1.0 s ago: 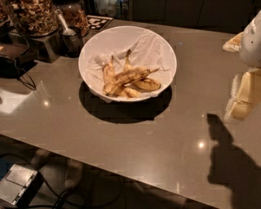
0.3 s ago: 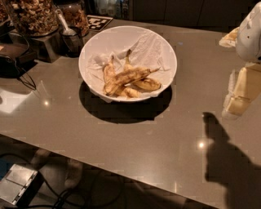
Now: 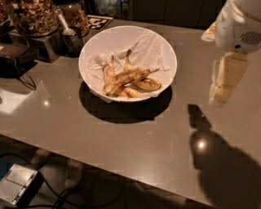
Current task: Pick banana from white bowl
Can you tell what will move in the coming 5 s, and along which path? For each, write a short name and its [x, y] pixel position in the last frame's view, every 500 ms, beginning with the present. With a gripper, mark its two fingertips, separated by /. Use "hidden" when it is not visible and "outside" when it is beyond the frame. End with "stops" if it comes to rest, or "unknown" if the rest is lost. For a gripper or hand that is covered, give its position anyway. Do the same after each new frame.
spotted ripe banana: [126, 78] [126, 78] [126, 78] [126, 78] [126, 78] [126, 78] [126, 78] [126, 78] [126, 78] [129, 77] [132, 76]
robot gripper: [215, 106]/[202, 38] [203, 96]/[188, 33] [187, 88]/[171, 28] [167, 80]/[151, 25] [150, 77]/[137, 32] [142, 81]/[131, 43] [139, 88]/[129, 55] [138, 93]/[129, 66] [138, 93]/[133, 73] [140, 89]/[137, 73] [142, 85]/[141, 72]

